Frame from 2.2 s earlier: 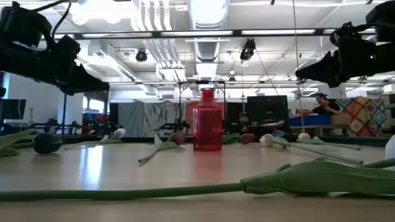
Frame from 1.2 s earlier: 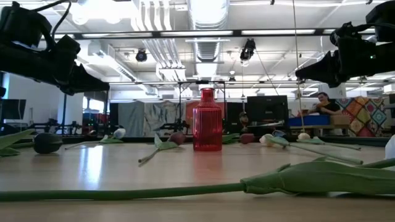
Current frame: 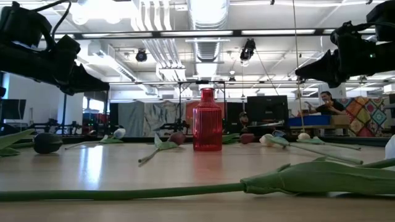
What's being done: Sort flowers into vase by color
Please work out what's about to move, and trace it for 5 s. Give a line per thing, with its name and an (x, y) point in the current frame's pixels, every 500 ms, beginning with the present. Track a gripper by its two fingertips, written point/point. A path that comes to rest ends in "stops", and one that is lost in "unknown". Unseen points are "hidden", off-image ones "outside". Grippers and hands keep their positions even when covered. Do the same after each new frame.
cream tulip with green stem: (309, 149) (309, 149) (309, 149) (309, 149) (309, 150) (302, 142) (268, 106) (234, 69) (220, 53) (215, 51) (207, 49)
robot's right gripper: (296, 78)/(296, 78) (295, 76)/(295, 76) (292, 104)/(292, 104) (286, 124)/(287, 125) (270, 140)/(280, 142) (271, 144)/(273, 144) (236, 78)/(236, 78) (213, 16)/(213, 16) (216, 18)/(216, 18) (212, 31)/(212, 31) (203, 33)/(203, 33)

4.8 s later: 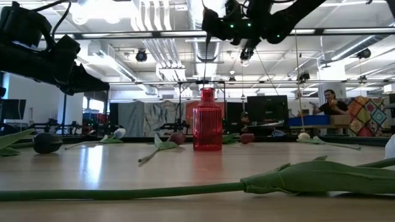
cream tulip with green stem: (206, 48) (207, 51) (208, 57) (210, 63) (211, 68) (213, 74) (212, 81) (210, 87) (209, 93) (209, 96) (209, 98)
robot's right gripper: (205, 29)/(205, 29) (205, 33)/(205, 33) (206, 42)/(206, 42) (206, 50)/(206, 50) (210, 53)/(210, 53) (212, 55)/(212, 55) (205, 70)/(205, 70) (202, 74)/(202, 74) (202, 82)/(205, 82) (200, 86)/(207, 86) (199, 84)/(206, 85)

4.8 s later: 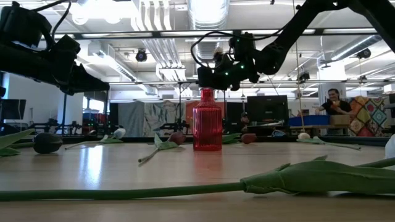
robot's right gripper: (200, 85)/(206, 86) (198, 86)/(204, 87) (204, 79)/(211, 81) (209, 74)/(220, 76) (221, 67)/(232, 69) (236, 63)/(245, 66) (279, 82)/(280, 82) (329, 85)/(329, 85) (316, 99)/(317, 99) (312, 118)/(313, 118) (313, 116)/(318, 116)

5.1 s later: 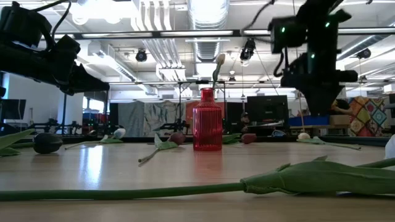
cream tulip with green stem: (327, 142) (327, 142) (326, 142) (320, 131) (281, 81) (240, 46) (214, 43) (200, 43) (202, 47) (201, 50) (201, 53)
robot's right gripper: (316, 117)/(323, 115) (311, 133)/(319, 132) (304, 143)/(314, 141) (297, 126)/(297, 126) (261, 59)/(262, 59) (237, 16)/(237, 16) (207, 14)/(208, 14) (200, 24)/(200, 25) (201, 27)/(201, 27) (201, 28)/(201, 28) (201, 31)/(202, 31)

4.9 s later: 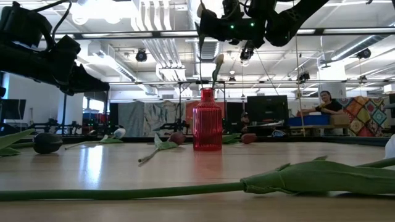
cream tulip with green stem: (201, 51) (203, 64) (205, 73) (208, 83) (210, 87) (212, 91) (212, 94) stops
robot's left gripper: (108, 89)/(108, 89) (108, 89)/(108, 89) (108, 89)/(108, 89) (108, 89)/(108, 89) (108, 89)/(108, 89) (108, 89)/(108, 89) (108, 89)/(108, 89) (108, 91)/(108, 91) (104, 91)/(104, 91) (105, 115)/(108, 116) (101, 130)/(106, 131)
robot's right gripper: (201, 29)/(201, 29) (203, 44)/(203, 44) (202, 52)/(206, 53) (202, 66)/(209, 67) (215, 63)/(222, 63) (233, 56)/(238, 56) (248, 82)/(248, 82) (253, 97)/(253, 97) (255, 100)/(256, 100) stops

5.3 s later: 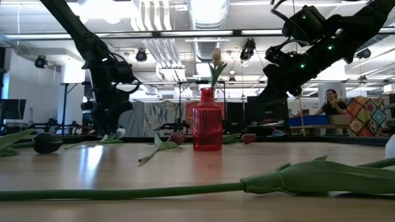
white tulip with green stem: (98, 141) (98, 141) (99, 141) (100, 141) (99, 141) (105, 133) (120, 119) (156, 69) (177, 50) (187, 47) (194, 46)
robot's left gripper: (106, 131)/(113, 132) (109, 143)/(115, 144) (119, 133)/(120, 133) (126, 110)/(126, 110) (113, 135)/(116, 135) (107, 141)/(111, 143) (131, 123)/(131, 123) (165, 53)/(165, 53) (175, 30)/(175, 30) (190, 35)/(190, 35) (194, 28)/(194, 28)

